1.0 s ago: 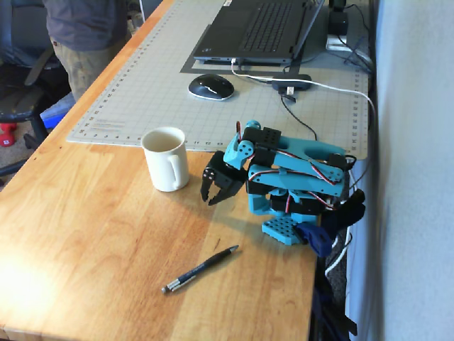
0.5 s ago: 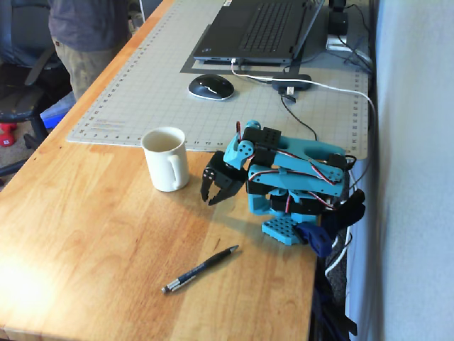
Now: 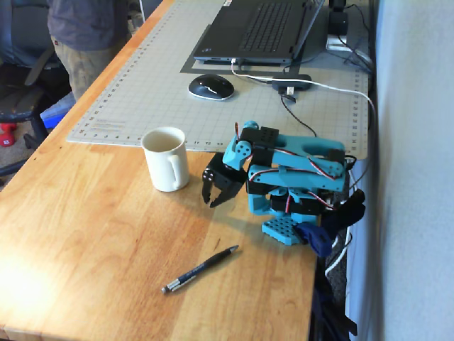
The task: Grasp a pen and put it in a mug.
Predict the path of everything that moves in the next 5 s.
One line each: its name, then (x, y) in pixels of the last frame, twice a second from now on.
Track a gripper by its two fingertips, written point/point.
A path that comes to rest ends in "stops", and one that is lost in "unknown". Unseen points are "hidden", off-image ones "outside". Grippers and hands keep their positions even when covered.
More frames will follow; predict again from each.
dark blue pen: (200, 269) (200, 269) (200, 269) (200, 269) (200, 269) (200, 269) (200, 269) (194, 266) (163, 255) (127, 200) (130, 117)
gripper: (209, 206)/(207, 205) (171, 210)/(169, 208) (179, 242)/(171, 225) (201, 255)/(188, 238) (197, 274)/(182, 257) (187, 283)/(172, 266) (191, 284)/(177, 267) (192, 283)/(188, 279) (176, 276)/(172, 271) (101, 205)/(99, 200) (123, 96)/(126, 92)

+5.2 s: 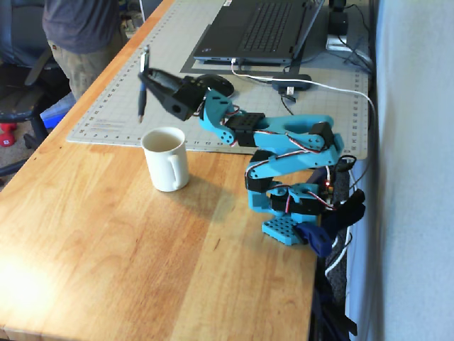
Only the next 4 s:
dark blue pen: (143, 85) (160, 97) (164, 129) (161, 147) (166, 146) stops
gripper: (139, 73)/(143, 69) (154, 86)/(158, 83) (154, 118)/(159, 115) (139, 110)/(148, 102) (131, 111)/(132, 108) (152, 163)/(151, 162) (185, 193)/(183, 191) (208, 205)/(206, 203) (208, 205)/(206, 203)

